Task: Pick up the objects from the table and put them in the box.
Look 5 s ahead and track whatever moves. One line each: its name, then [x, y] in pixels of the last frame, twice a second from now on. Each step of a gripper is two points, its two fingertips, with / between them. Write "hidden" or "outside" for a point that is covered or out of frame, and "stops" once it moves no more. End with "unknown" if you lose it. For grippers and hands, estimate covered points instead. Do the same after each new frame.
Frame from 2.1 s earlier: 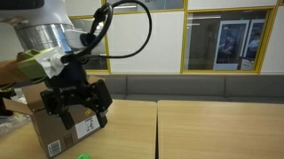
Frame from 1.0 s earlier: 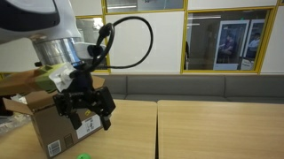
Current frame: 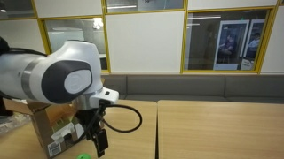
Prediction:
gripper: [101, 155]/[90, 140] outside/[88, 151] outside outside outside outside outside outside outside outside outside

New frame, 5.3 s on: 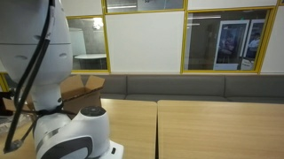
small blue and silver packet: hidden hidden hidden [131, 140] [127, 129] [115, 106] [99, 83] [85, 72] [75, 78] [64, 84] [57, 95]
gripper: outside outside outside [121, 157]/[118, 156] [121, 138]/[117, 136] [108, 113]/[105, 111] [92, 84]/[89, 83] [78, 73]/[74, 73] [64, 79]/[61, 78] [56, 86]/[52, 85] [52, 95]/[49, 94]

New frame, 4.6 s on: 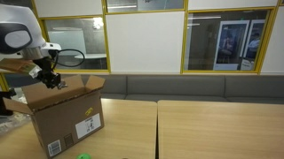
small blue and silver packet: [62, 85] [56, 98] hidden hidden hidden hidden hidden hidden hidden hidden hidden
gripper: [54, 88]/[50, 87] [52, 96]/[49, 95] [57, 99]/[45, 95] [72, 100]/[58, 97] [93, 92]/[79, 90] [99, 94]/[85, 91] [91, 118]/[77, 112] [92, 140]/[78, 132] outside/[85, 150] outside outside

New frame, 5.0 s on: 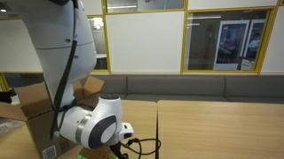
black tape roll: hidden hidden hidden hidden hidden [115, 149] [105, 125] [95, 107] [84, 90] [74, 92] [65, 97]
gripper: outside outside outside outside outside [109, 156]/[103, 155] [101, 128]/[95, 128] [89, 105]/[84, 105] [81, 92]/[75, 93] [68, 87]/[62, 88] [57, 89]/[52, 89]

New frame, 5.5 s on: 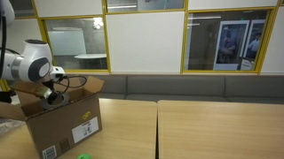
black tape roll: [55, 102] [58, 110] hidden hidden hidden hidden hidden hidden hidden hidden hidden
gripper: [51, 104]/[46, 103] [56, 112]/[48, 110] [64, 108]/[49, 104] [72, 93]/[55, 90] [80, 92]/[62, 89] [83, 112]/[64, 110] [78, 130]/[60, 128] [79, 151]/[61, 147] outside/[68, 157] outside outside

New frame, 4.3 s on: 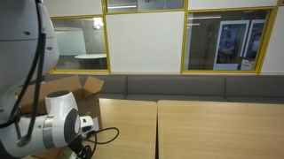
round green toy: hidden hidden hidden hidden [95, 140] [102, 125] [102, 102] [84, 86] [62, 81] [52, 88] [48, 99]
gripper: outside outside outside outside [99, 152]/[85, 150] [111, 126]/[98, 125] [113, 103]/[101, 102] [94, 86]/[82, 87] [71, 81]/[58, 80] [59, 88]/[46, 86] [54, 100]/[40, 97]

